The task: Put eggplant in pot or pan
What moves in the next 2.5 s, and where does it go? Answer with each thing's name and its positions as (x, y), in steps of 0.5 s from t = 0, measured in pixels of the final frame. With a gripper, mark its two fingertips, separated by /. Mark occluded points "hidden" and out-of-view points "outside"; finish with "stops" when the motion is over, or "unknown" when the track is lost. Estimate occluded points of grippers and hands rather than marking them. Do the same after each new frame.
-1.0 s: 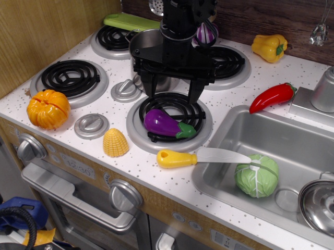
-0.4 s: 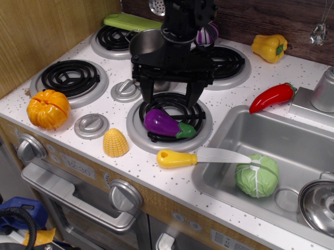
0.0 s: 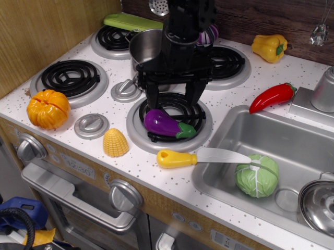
purple toy eggplant: (167, 125) (167, 125) (168, 126) (161, 120) (157, 103) (151, 58)
black robot gripper: (153, 109)/(190, 107) (155, 124)/(189, 115) (154, 133)/(185, 121) (145, 132)/(172, 116) (140, 114)/(168, 100) (133, 67)/(162, 57)

